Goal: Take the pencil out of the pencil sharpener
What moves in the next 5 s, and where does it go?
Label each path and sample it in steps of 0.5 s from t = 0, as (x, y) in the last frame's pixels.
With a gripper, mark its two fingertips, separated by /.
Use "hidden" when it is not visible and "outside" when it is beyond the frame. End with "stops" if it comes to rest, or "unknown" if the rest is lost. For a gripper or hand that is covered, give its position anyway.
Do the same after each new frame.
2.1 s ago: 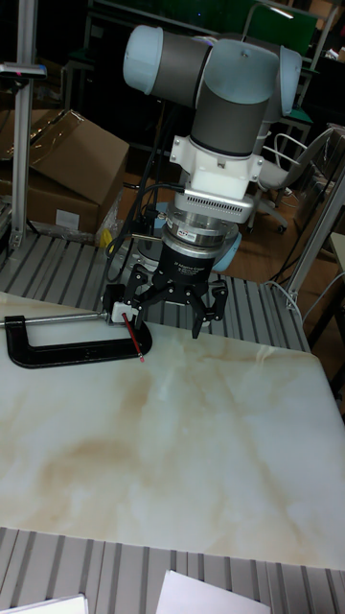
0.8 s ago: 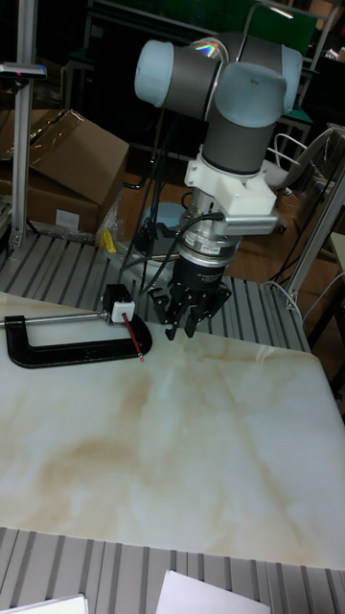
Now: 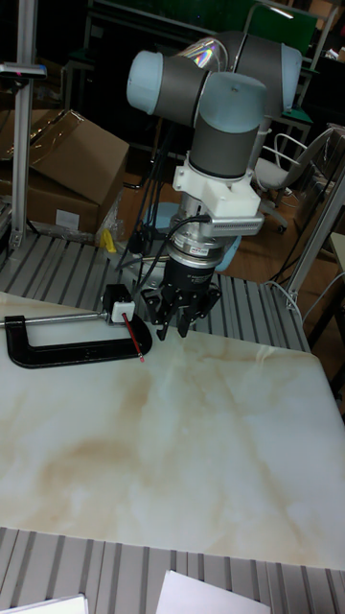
black two-finger gripper: (162, 339)/(183, 336) (164, 342)/(185, 338) (166, 344)/(187, 341) (165, 345)/(187, 342) (157, 343)/(180, 340) (146, 342)/(169, 339) (125, 342)/(148, 340) (129, 347)/(150, 344) (130, 348)/(151, 345) (129, 350)/(149, 346) (130, 352)/(145, 350)

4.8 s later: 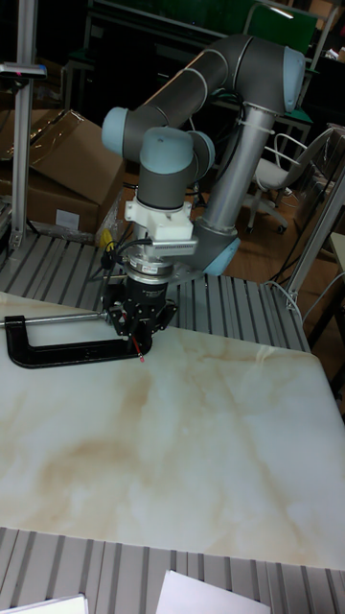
red pencil: (132, 334) (133, 336) (138, 339) (147, 343) (154, 340) (172, 354) (178, 369) (177, 381) (177, 388) (177, 394) (176, 399)
black two-finger gripper: (129, 351)/(146, 348) (133, 354)/(142, 352) (141, 359)/(146, 358) (153, 365)/(158, 364) (160, 364)/(165, 363) (176, 377)/(182, 376) (180, 394)/(186, 393) (178, 407)/(185, 406) (174, 413)/(184, 413) (171, 410)/(188, 409) (176, 399)/(186, 399)

